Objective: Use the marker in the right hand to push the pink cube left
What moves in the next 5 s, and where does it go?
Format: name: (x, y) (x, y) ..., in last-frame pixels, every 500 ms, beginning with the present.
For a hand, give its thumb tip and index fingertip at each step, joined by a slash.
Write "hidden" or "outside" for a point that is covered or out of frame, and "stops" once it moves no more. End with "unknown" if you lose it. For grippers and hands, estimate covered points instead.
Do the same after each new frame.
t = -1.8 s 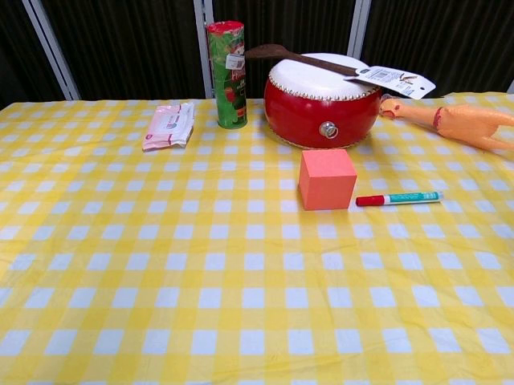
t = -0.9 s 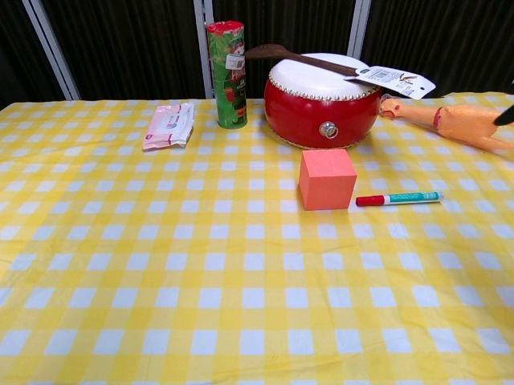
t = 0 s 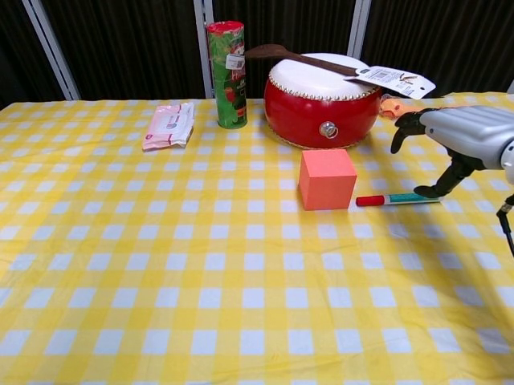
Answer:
pink cube: (327, 179) (327, 179) (327, 179) (327, 179) (327, 179) (325, 178) (323, 177) (324, 177) (303, 179) (282, 181) (281, 181)
red-capped marker: (399, 199) (399, 199) (399, 199) (399, 199) (398, 200) (396, 193) (401, 180) (404, 174) (374, 180) (357, 181) (356, 180)
right robot hand: (414, 190)/(394, 152) (418, 196)/(402, 168) (422, 200)/(412, 176) (420, 203)/(413, 183) (415, 206)/(414, 191) (409, 200)/(412, 188) (414, 187)/(416, 174) (416, 182)/(417, 169) (385, 187)/(386, 174) (370, 188)/(372, 175) (370, 187)/(371, 174)

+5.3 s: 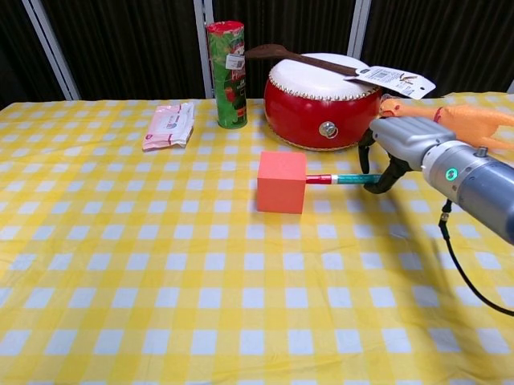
pink cube: (281, 181) (243, 184) (225, 188) (225, 188) (201, 193) (175, 199) (155, 205) stops
red-capped marker: (351, 180) (312, 183) (304, 185) (304, 187) (273, 193) (250, 198) (235, 204) (301, 180) (375, 188) (403, 190) (396, 188)
right robot hand: (364, 186)/(365, 173) (327, 190)/(329, 177) (319, 192)/(320, 179) (318, 195)/(321, 182) (288, 201)/(292, 187) (266, 206)/(269, 192) (252, 211)/(255, 197) (316, 188)/(318, 172) (392, 194)/(393, 180) (422, 190)/(418, 179) (467, 172)/(438, 119)

